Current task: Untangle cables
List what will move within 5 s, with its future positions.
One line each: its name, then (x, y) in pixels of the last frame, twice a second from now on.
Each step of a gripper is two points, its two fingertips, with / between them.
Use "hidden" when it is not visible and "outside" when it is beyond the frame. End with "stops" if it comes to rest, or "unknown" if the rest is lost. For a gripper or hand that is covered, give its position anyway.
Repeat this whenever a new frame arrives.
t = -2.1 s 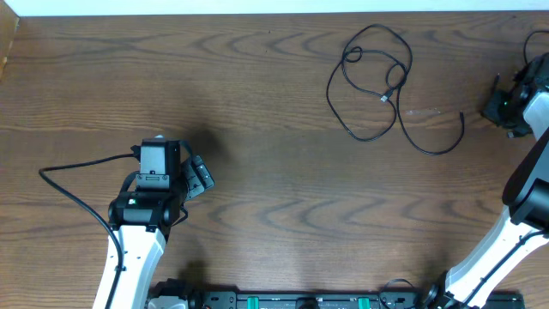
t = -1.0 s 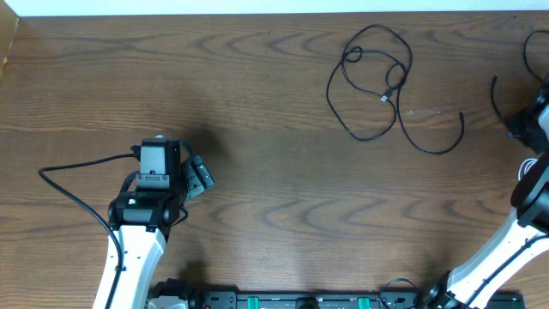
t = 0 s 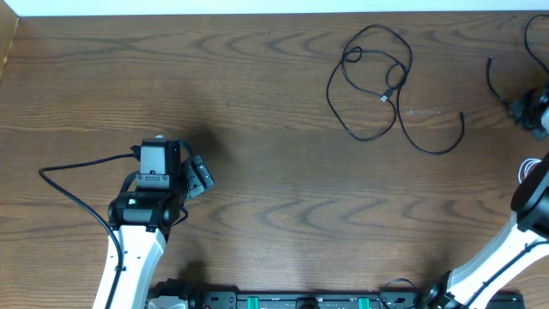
short black cable: (522, 70) (522, 70) (522, 70) (522, 70) (522, 70) (518, 69) (509, 68) (506, 68) (504, 68) (504, 68) (503, 79)
robot's right gripper: (537, 110)/(537, 110) outside outside outside outside outside (536, 79)/(536, 79) outside (496, 67)/(496, 67) (517, 85)/(517, 85) (518, 112)/(518, 112)

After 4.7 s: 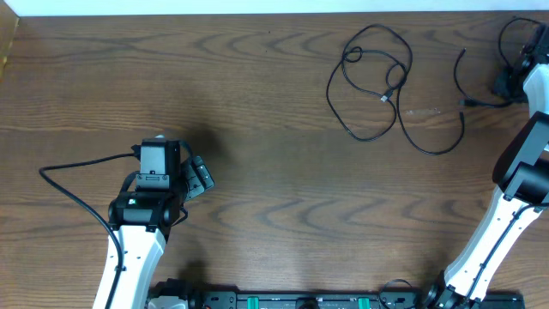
long black cable: (384, 88) (384, 88) (384, 88) (384, 88) (383, 88) (383, 88) (383, 88) (383, 88) (383, 88) (383, 88) (370, 73)
short black cable: (504, 68) (503, 87) (498, 86) (498, 86) (498, 86) (515, 86) (527, 88) stops
robot's right gripper: (517, 93)/(517, 93) (515, 117)/(515, 117) (502, 110)/(502, 110) (465, 88)/(494, 97) (437, 99)/(446, 100) (487, 81)/(487, 81) (528, 86)/(540, 91) (507, 75)/(547, 93) (463, 105)/(499, 129) (451, 142)/(457, 147) (439, 70)/(439, 70)

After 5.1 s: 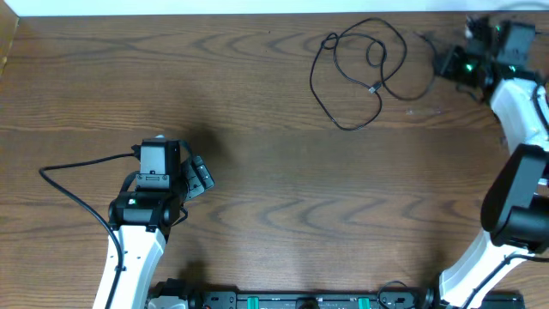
long black cable: (367, 69) (362, 70) (359, 73) (359, 78) (362, 91) (364, 100) stops
robot's right gripper: (433, 54)/(433, 54) (347, 56)/(349, 54) (333, 70)/(356, 57) (337, 70)/(345, 66) (355, 80)/(355, 80) (361, 88)/(399, 78) (402, 8)/(457, 3) (398, 20)/(454, 12) (404, 104)/(461, 92) (446, 151)/(511, 147) (474, 177)/(544, 177)

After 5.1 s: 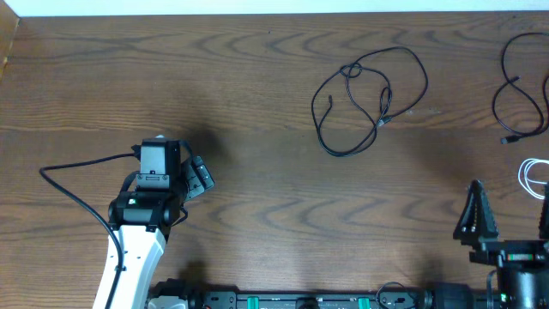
robot's right gripper: (478, 182)/outside (500, 222)/outside (526, 280)/outside (518, 304)/outside outside outside (487, 276)/outside (475, 271)/outside (475, 271)/outside (472, 267)/outside (456, 219)/(523, 216)

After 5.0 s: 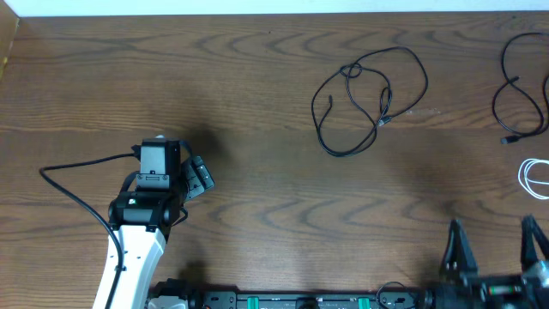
robot's right gripper: (456, 219)/(523, 216) (453, 168)/(519, 162) (449, 171)/(514, 165) (462, 165)/(525, 167) (439, 161)/(489, 167) (430, 169)/(477, 175) (430, 169)/(477, 175) (430, 169)/(477, 175) (422, 171)/(472, 172) stops

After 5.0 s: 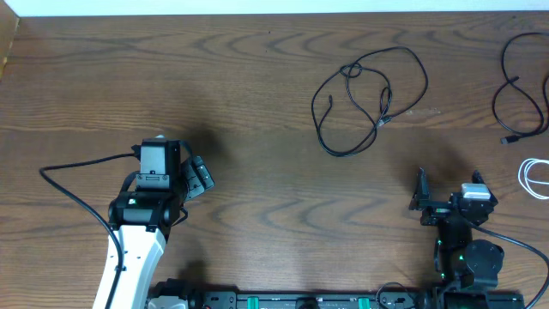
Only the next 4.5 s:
robot's left gripper: (164, 186)/(201, 169) (164, 186)/(201, 169) (164, 186)/(201, 169) (164, 186)/(201, 169) (161, 197)/(198, 179) (163, 190)/(200, 178) (165, 180)/(205, 178) (164, 173)/(206, 175) (168, 173)/(210, 176) (170, 172)/(213, 177)

